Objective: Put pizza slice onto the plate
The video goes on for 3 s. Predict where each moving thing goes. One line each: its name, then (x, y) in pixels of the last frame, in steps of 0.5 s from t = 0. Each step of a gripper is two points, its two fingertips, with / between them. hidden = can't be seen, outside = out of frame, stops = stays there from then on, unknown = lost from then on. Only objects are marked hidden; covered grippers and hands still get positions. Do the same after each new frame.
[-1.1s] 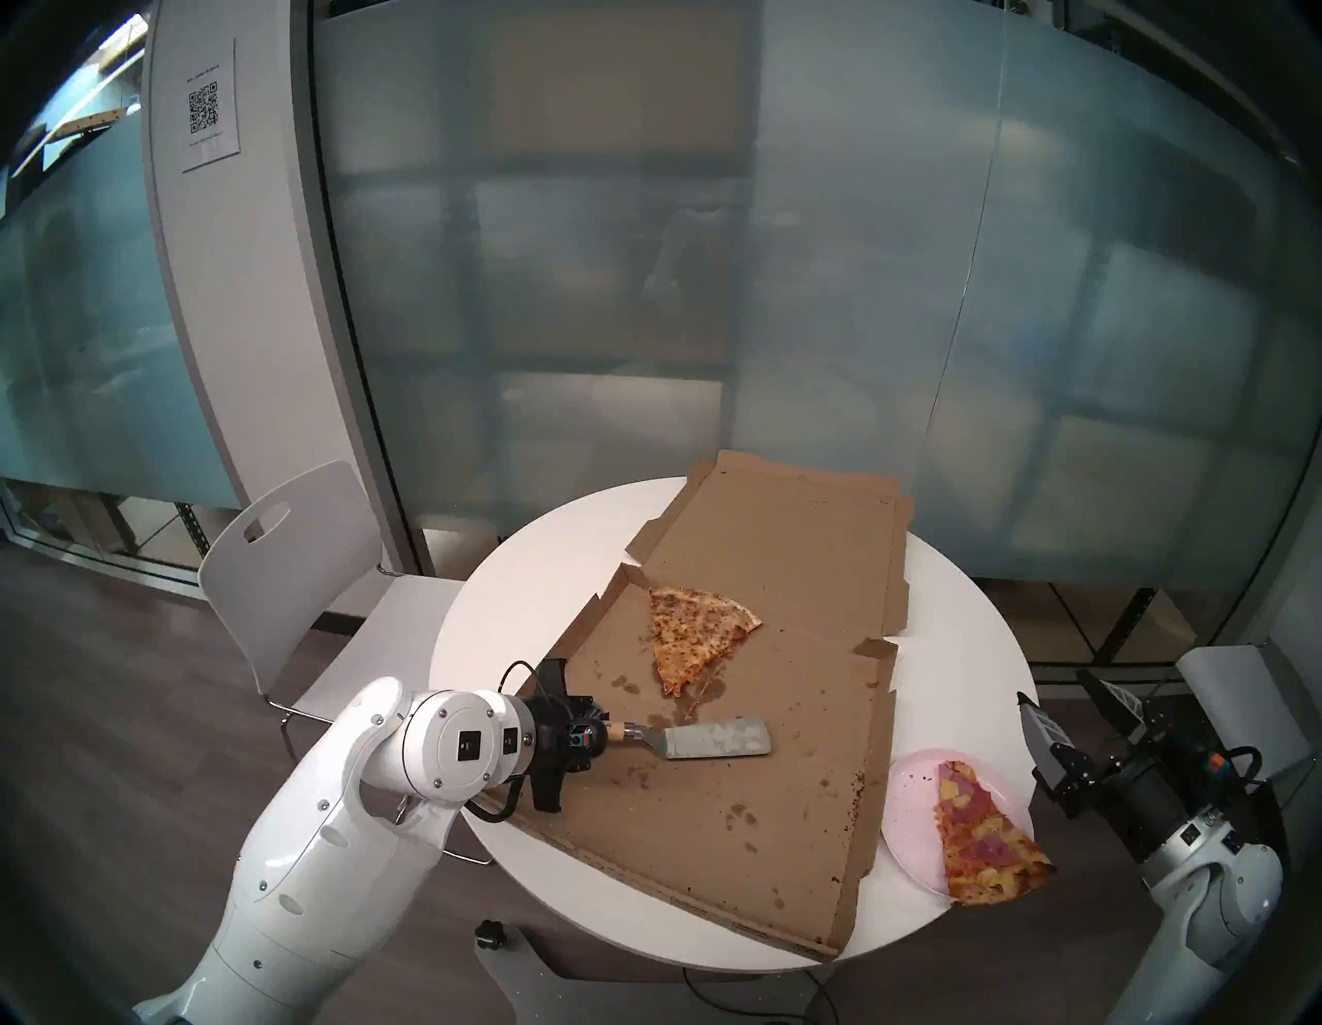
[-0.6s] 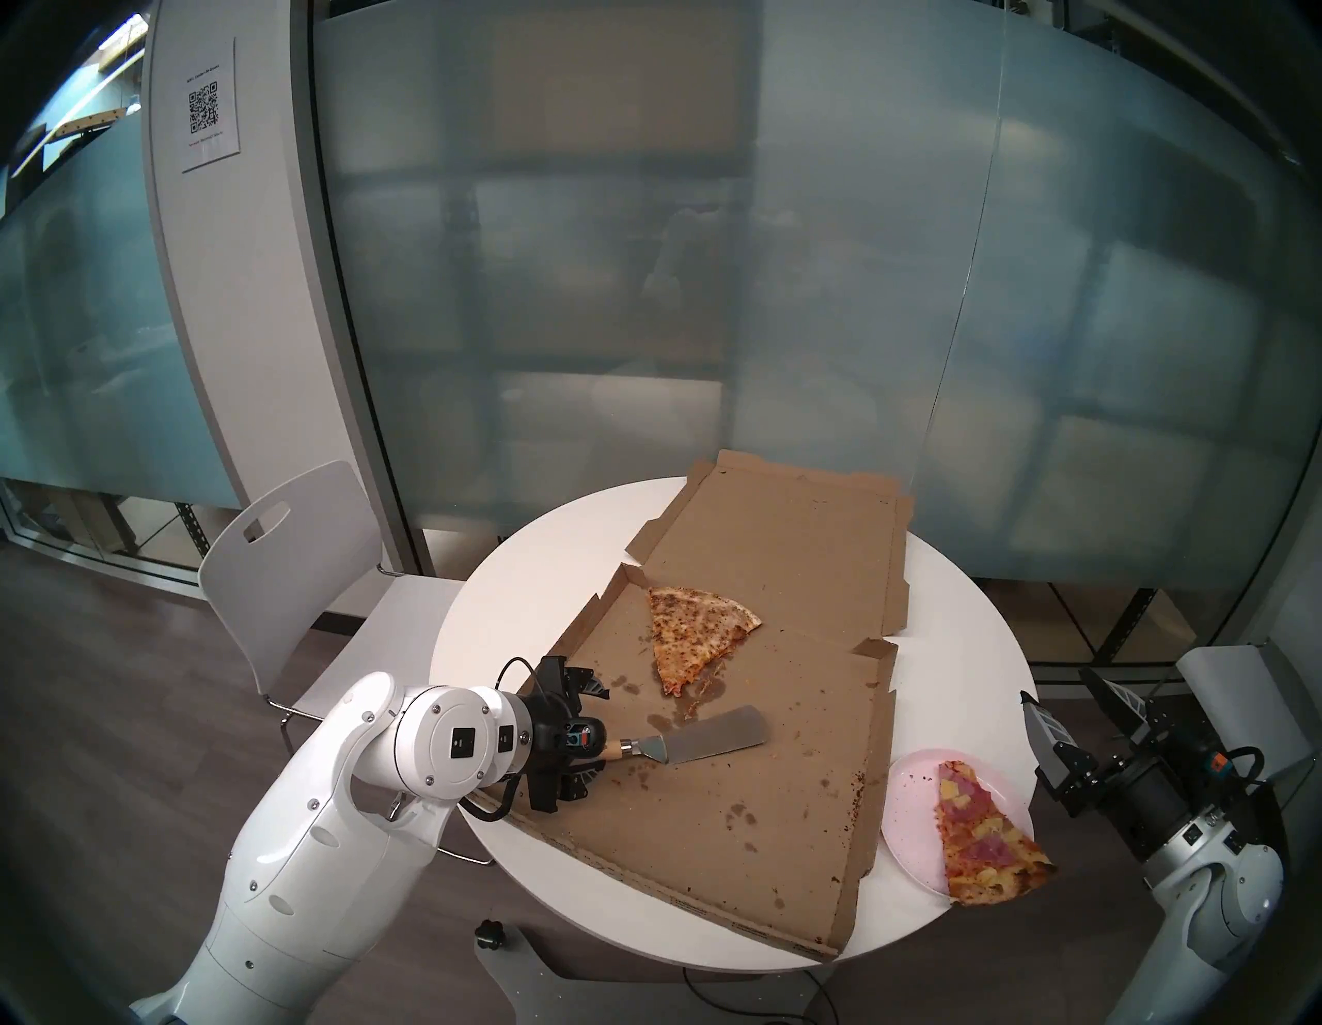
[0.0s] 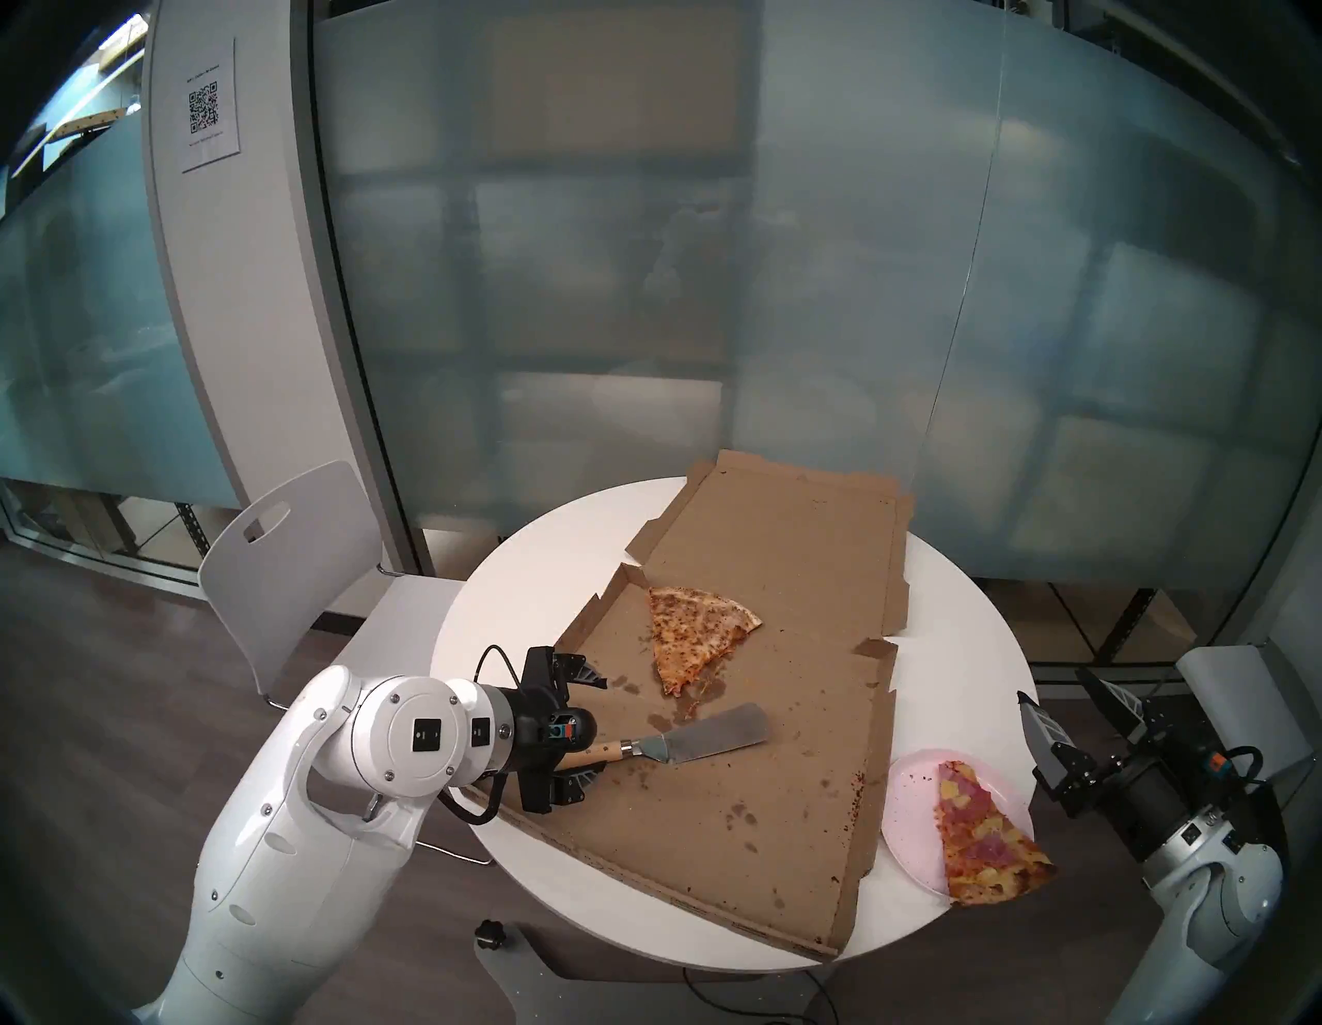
robot's left gripper: (600, 683)/(602, 755) (588, 647)/(609, 717) (578, 631)/(613, 697) (558, 628)/(606, 687) stops
robot's right gripper: (1077, 679)/(1021, 697) (1064, 672)/(1010, 691) (1051, 664)/(997, 684) (1031, 657)/(976, 678) (1023, 651)/(968, 673) stops

